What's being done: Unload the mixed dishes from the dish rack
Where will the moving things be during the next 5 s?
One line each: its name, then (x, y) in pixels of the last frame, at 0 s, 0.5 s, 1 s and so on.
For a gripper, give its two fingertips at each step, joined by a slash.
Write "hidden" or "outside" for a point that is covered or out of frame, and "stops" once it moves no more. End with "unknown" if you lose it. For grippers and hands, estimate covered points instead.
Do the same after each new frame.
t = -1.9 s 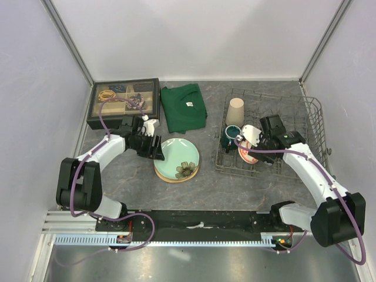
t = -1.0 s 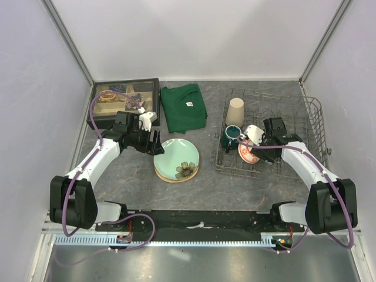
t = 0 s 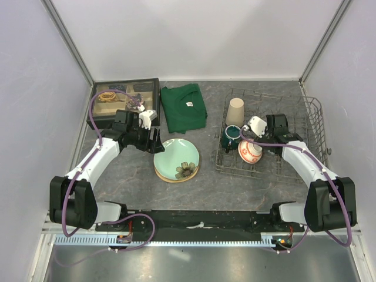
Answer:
yellow patterned plate: hidden (264, 139) (264, 139) (265, 132) hidden hidden hidden hidden (254, 114) (234, 125) (221, 132)
robot's left gripper: (153, 145)/(164, 149) (153, 145)/(164, 149) (153, 145)/(164, 149) (153, 145)/(164, 149) (153, 144)/(164, 148) (153, 144)/(164, 148) (153, 144)/(164, 148) (154, 141)/(165, 145) (168, 127)/(175, 136) (190, 124)/(195, 138) (200, 121)/(206, 135)
robot's right gripper: (274, 147)/(282, 136) (274, 144)/(280, 136) (276, 140)/(280, 135) (281, 130)/(284, 126) (281, 130)/(284, 126) (278, 132)/(279, 130) (279, 131)/(280, 129) (283, 124)/(284, 122) (276, 108)/(277, 107) (243, 125)/(244, 123) (231, 132)/(231, 130)

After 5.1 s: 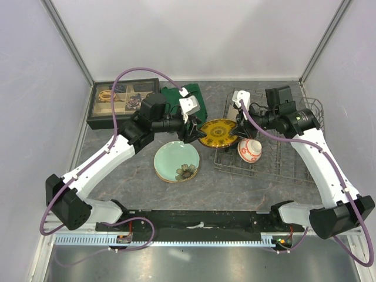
yellow patterned plate: (219, 133) (217, 135) (206, 136) (183, 135) (177, 140) (176, 146) (176, 150) (175, 153) (175, 156) stops
robot's left gripper: (202, 122)/(207, 134) (206, 129)/(206, 129) (202, 134)/(202, 134) (173, 133)/(173, 133) (165, 144)/(165, 144) (165, 146)/(165, 146) (165, 149)/(165, 149) (165, 151)/(165, 151) (165, 154)/(165, 154) (162, 154)/(167, 156) (161, 155)/(166, 156)
robot's right gripper: (230, 132)/(230, 131) (228, 133)/(228, 131) (226, 140)/(230, 125) (227, 139)/(233, 123) (228, 146)/(235, 130) (228, 146)/(235, 129) (229, 147)/(236, 130) (230, 145)/(238, 129) (233, 144)/(242, 128) (239, 145)/(249, 130) (245, 148)/(256, 133)

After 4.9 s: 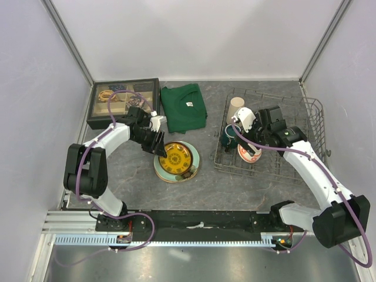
robot's left gripper: (161, 155)/(166, 156) (160, 157)/(165, 158) (157, 149)/(164, 151) (157, 136)/(164, 140) stops
robot's right gripper: (244, 147)/(256, 133) (245, 147)/(257, 133) (249, 146)/(262, 131) (247, 157)/(260, 143) (248, 158)/(260, 144) (254, 150)/(267, 137) (254, 152)/(264, 141) (253, 152)/(260, 143) (254, 151)/(259, 144) (255, 151)/(260, 145) (257, 147)/(262, 140)

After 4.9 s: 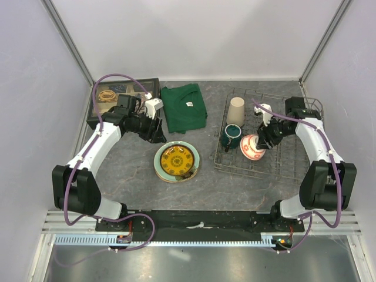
white and orange patterned bowl: (253, 147) (251, 145) (250, 143) (246, 134) (244, 125) (242, 120) (238, 116) (234, 123) (206, 115) (161, 116) (136, 140)
robot's left gripper: (159, 136)/(166, 140) (173, 127)/(178, 133) (193, 129)/(197, 133) (212, 127)/(215, 129) (222, 125)/(225, 125) (231, 125)/(233, 124) (236, 120)/(236, 120) (235, 125)/(235, 125) (210, 112)/(210, 112) (165, 126)/(165, 126) (143, 147)/(143, 147)
robot's right gripper: (257, 147)/(263, 140) (256, 145)/(261, 138) (255, 143)/(260, 136) (252, 134)/(257, 128) (250, 125)/(256, 118) (249, 121)/(254, 115) (245, 121)/(251, 114) (244, 121)/(248, 116) (244, 124)/(251, 115) (244, 126)/(251, 117) (243, 130)/(249, 122)

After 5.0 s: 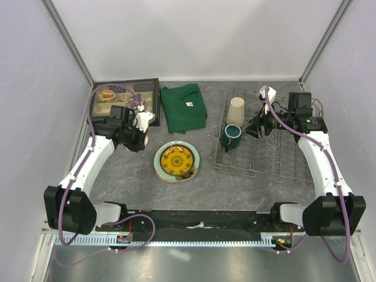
white and orange patterned bowl: (136, 140) (132, 146) (130, 146) (133, 145) (135, 142) stops
robot's left gripper: (143, 147)/(143, 147) (139, 154)/(139, 154) (137, 154)/(137, 154) (139, 153)/(140, 153) (140, 151)/(140, 151) (139, 149)/(139, 149) (140, 149)/(140, 149) (140, 149)/(140, 150) (138, 147)/(141, 152) (140, 135)/(148, 147) (144, 130)/(154, 143)
robot's right gripper: (243, 130)/(249, 122) (242, 131)/(249, 123) (240, 132)/(246, 123) (240, 133)/(246, 124) (240, 133)/(246, 125) (240, 134)/(246, 125) (240, 134)/(246, 125) (240, 134)/(247, 125) (241, 134)/(248, 125) (244, 130)/(255, 121) (233, 135)/(246, 125)

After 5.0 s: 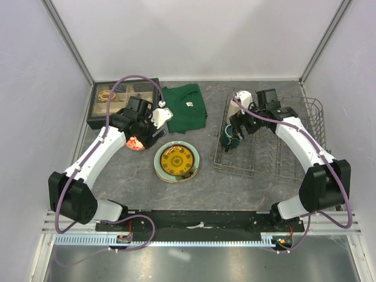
robot's left gripper: (144, 130)/(154, 143) (145, 130)/(155, 143) (144, 130)/(154, 143) (145, 131)/(154, 144) (145, 131)/(154, 144) (144, 133)/(154, 146) (144, 133)/(154, 146) (144, 134)/(154, 146) (144, 134)/(154, 146) (145, 134)/(154, 146) (155, 131)/(164, 143)
robot's right gripper: (233, 135)/(246, 125) (228, 136)/(241, 125) (227, 138)/(240, 128) (227, 140)/(239, 129) (226, 140)/(239, 130) (226, 140)/(238, 130) (226, 141)/(238, 130) (226, 141)/(238, 130) (227, 143)/(239, 132) (228, 140)/(240, 129) (230, 137)/(243, 125)

